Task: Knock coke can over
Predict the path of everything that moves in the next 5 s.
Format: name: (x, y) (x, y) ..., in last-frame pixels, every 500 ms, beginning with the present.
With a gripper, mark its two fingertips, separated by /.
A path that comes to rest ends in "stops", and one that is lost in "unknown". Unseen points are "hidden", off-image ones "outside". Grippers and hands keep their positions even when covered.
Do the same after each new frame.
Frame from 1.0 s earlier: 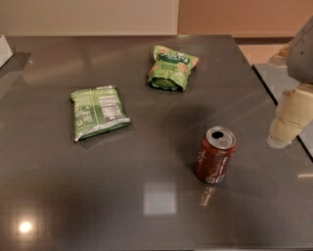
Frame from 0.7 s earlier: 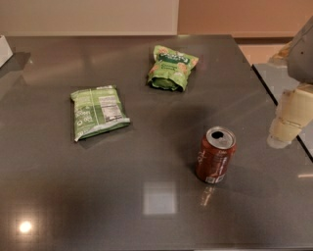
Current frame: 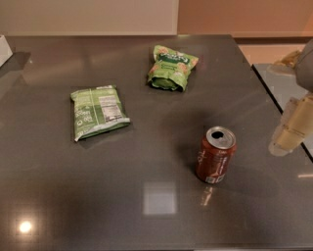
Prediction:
red coke can: (216, 155) (216, 155) (216, 155) (216, 155) (216, 155) (215, 152) (223, 147) (235, 142) (246, 137) (248, 135) (249, 135)
robot gripper: (268, 69)/(277, 152) (248, 80)/(256, 165) (229, 91)/(237, 176) (220, 103)/(228, 183) (214, 115)/(221, 181) (209, 127)/(212, 164) (215, 123)/(218, 157) (224, 118)/(229, 151) (232, 115)/(241, 148) (232, 114)/(244, 147) (231, 114)/(244, 147)

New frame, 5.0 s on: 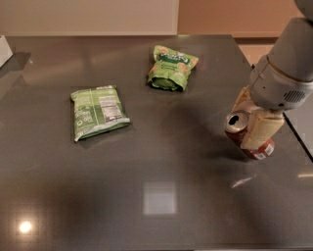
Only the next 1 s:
red coke can: (249, 135) (238, 137) (208, 144)
robot gripper: (231, 114)/(244, 147) (228, 109)/(247, 151) (224, 93)/(260, 163)

